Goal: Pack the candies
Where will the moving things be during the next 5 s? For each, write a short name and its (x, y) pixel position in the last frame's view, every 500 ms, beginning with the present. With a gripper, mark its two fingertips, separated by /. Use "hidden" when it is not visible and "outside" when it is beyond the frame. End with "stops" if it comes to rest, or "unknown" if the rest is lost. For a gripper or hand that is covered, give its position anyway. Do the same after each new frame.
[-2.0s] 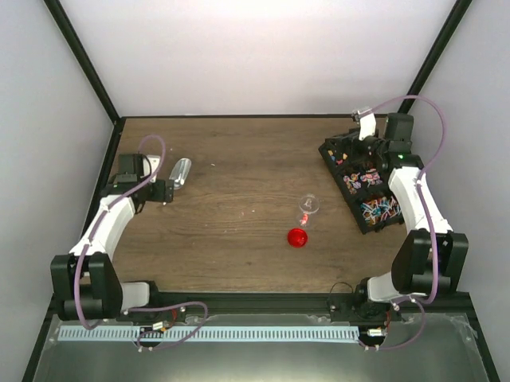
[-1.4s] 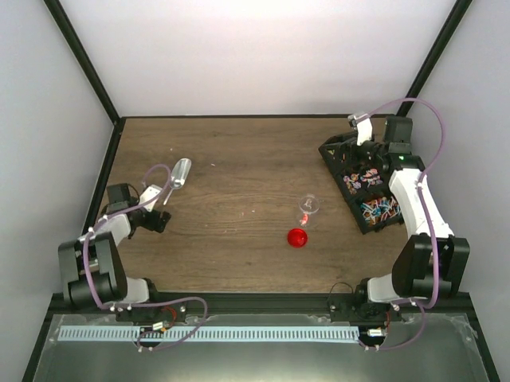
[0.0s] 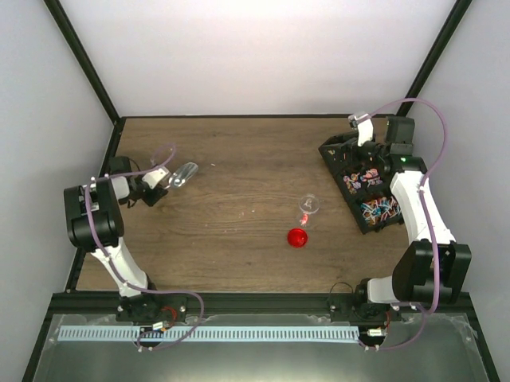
metal scoop: (182, 176) (197, 166) (253, 178) (267, 186) (265, 188) (264, 189) (264, 189) (265, 189) (265, 189) (267, 184) (269, 183)
robot's left gripper: (162, 187)/(167, 192) (177, 176)/(179, 178) (227, 190)/(228, 194) (239, 194)/(240, 198) (241, 187)/(245, 199) (241, 188)/(244, 202) (243, 195)/(244, 199) (244, 193)/(245, 200) (245, 195)/(245, 198) (247, 191)/(247, 194) (249, 189)/(250, 192)
robot's right gripper: (322, 149)/(344, 138) (317, 148)/(334, 141) (289, 168)/(296, 168) (278, 179)/(280, 179) (279, 183)/(279, 183) (279, 182)/(279, 183) (279, 182)/(279, 182) (279, 183)/(279, 183) (296, 168)/(302, 169) (399, 163)/(414, 166) (403, 196)/(416, 196)

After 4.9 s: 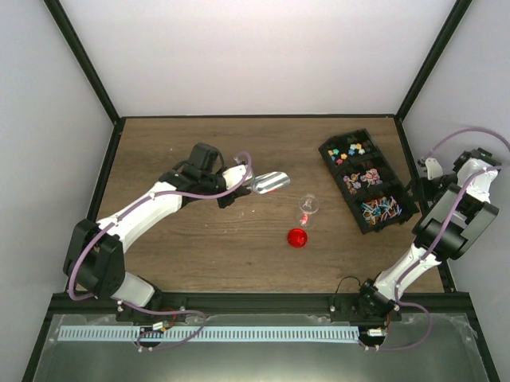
metal scoop: (269, 183) (269, 183) (269, 185) (262, 184) (255, 183) (244, 184) (250, 192) (259, 197) (269, 196) (273, 194) (271, 192)
black three-compartment candy bin: (367, 181) (365, 181) (349, 170) (320, 161) (290, 152) (265, 157) (254, 166) stops
robot's left gripper: (249, 190)/(250, 192) (250, 189)/(250, 192) (249, 191)/(250, 193) (246, 190)/(247, 192) (238, 190)/(239, 193) (226, 188)/(228, 191) (231, 191)/(232, 194) (233, 194)/(234, 197) (241, 193)/(242, 196) (255, 196)/(256, 199) (258, 198)/(259, 200)
robot's right gripper: (403, 195)/(418, 195) (398, 196)/(403, 195) (381, 180)/(383, 179) (356, 160)/(358, 159) (320, 154)/(322, 154) (297, 159)/(299, 158) (282, 168)/(283, 168) stops

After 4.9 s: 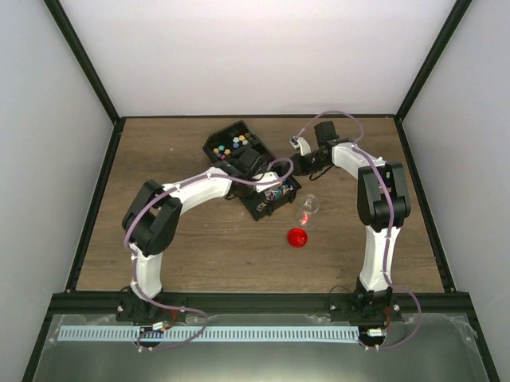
metal scoop: (273, 192) (265, 193) (261, 192) (255, 186) (260, 187) (265, 188) (275, 192) (284, 197) (288, 201) (291, 201) (293, 201)
robot's left gripper: (259, 198)/(260, 200) (247, 199)/(249, 202) (245, 200)/(246, 202) (238, 197)/(239, 200) (236, 193)/(237, 195) (243, 191)/(243, 194) (254, 195)/(254, 197) (263, 198)/(263, 201) (266, 198)/(267, 201) (270, 198)/(270, 201) (271, 197)/(271, 200)
robot's right gripper: (282, 172)/(284, 172) (283, 172)/(285, 172) (279, 168)/(287, 167) (277, 159)/(290, 156) (290, 152)/(304, 145) (318, 171)/(330, 169) (321, 191)/(330, 192) (320, 195)/(328, 196) (318, 198)/(325, 198) stops

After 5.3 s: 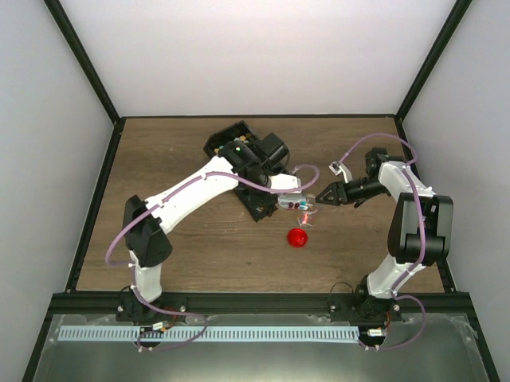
metal scoop: (293, 201) (294, 201) (279, 197) (258, 190) (264, 190) (271, 191) (273, 190) (274, 191) (274, 190) (268, 189) (263, 183)
robot's left gripper: (271, 198)/(271, 201) (271, 196)/(271, 199) (263, 192)/(263, 195) (230, 202)/(232, 204) (238, 193)/(240, 195) (239, 193)/(240, 196) (245, 190)/(246, 192) (254, 193)/(255, 196) (260, 194)/(262, 196) (250, 196)/(252, 198) (247, 194)/(249, 196)
robot's right gripper: (316, 201)/(324, 200) (316, 200)/(324, 200) (316, 190)/(324, 189) (293, 176)/(301, 174) (289, 177)/(295, 177) (287, 179)/(291, 179) stops

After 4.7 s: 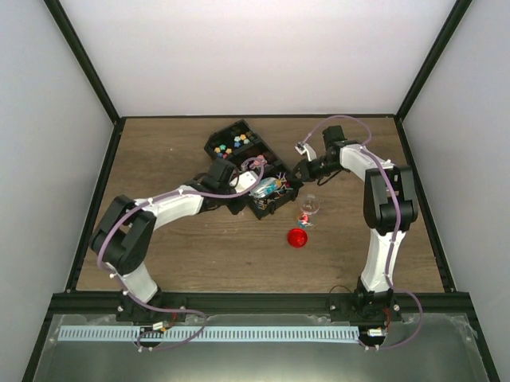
metal scoop: (265, 189) (262, 178) (263, 177) (272, 186) (281, 195) (287, 199) (288, 199) (290, 200) (280, 196) (261, 188) (247, 187)
robot's left gripper: (250, 197)/(251, 199) (246, 189)/(247, 192) (244, 185)/(245, 188) (258, 196)/(258, 199) (263, 202)/(264, 205) (267, 197)/(267, 200) (269, 199)/(269, 202) (268, 198)/(268, 201) (268, 197)/(268, 200) (251, 180)/(252, 183) (228, 186)/(229, 188)
robot's right gripper: (288, 179)/(288, 179) (285, 174)/(290, 174) (291, 163)/(300, 162) (311, 177)/(318, 177) (314, 190)/(320, 190) (314, 192)/(321, 192) (313, 191)/(321, 191) (313, 191)/(321, 190) (313, 191)/(320, 191) (310, 177)/(317, 177) (293, 176)/(299, 176)

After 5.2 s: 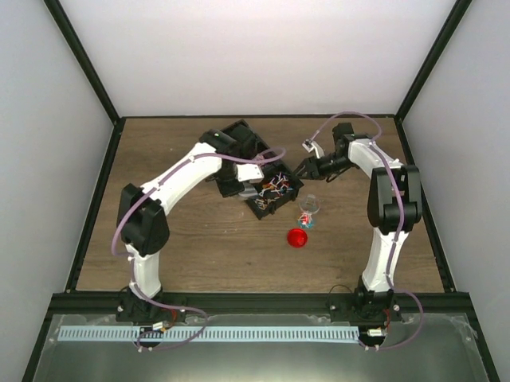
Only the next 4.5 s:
metal scoop: (246, 190) (255, 193) (266, 193) (272, 192) (273, 191) (278, 187) (278, 188) (278, 186) (274, 178) (269, 181)
robot's left gripper: (230, 190)/(231, 192) (242, 189)/(242, 192) (253, 191)/(254, 194) (259, 193)/(260, 195) (259, 193)/(260, 195) (265, 192)/(266, 194) (265, 197)/(266, 199) (263, 194)/(264, 196) (257, 189)/(259, 191) (250, 190)/(251, 193)
robot's right gripper: (292, 177)/(298, 177) (289, 177)/(292, 178) (289, 182)/(291, 182) (295, 166)/(301, 167) (293, 176)/(299, 177) (296, 180)/(297, 180) (296, 180)/(297, 180) (296, 179)/(297, 179) (292, 180)/(299, 179) (294, 172)/(308, 171)

